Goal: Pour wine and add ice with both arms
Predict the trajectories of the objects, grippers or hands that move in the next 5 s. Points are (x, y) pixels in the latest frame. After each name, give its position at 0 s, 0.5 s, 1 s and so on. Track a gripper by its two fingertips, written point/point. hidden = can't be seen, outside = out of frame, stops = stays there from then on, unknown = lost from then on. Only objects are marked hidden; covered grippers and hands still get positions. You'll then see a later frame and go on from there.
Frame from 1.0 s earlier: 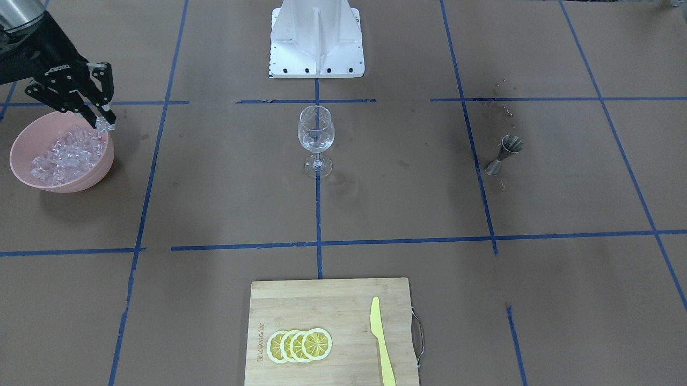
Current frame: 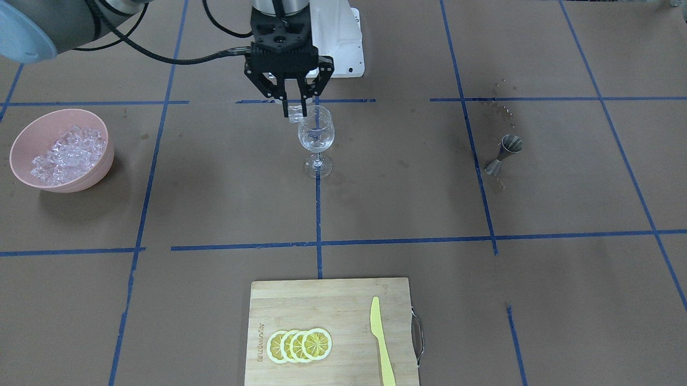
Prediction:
clear ice cube: (295, 114) (319, 116) (316, 111) (311, 107) (312, 107) (312, 106) (314, 118) (315, 130) (316, 139) stops
robot's right gripper: (302, 117)/(287, 117) (332, 123)/(318, 123) (330, 119)/(316, 119) (319, 108)/(305, 108) (320, 107)/(307, 107) (323, 109)/(310, 109) (325, 109)/(312, 109) (339, 105)/(301, 106) (331, 104)/(283, 105) (226, 133)/(171, 137) (51, 152)/outside

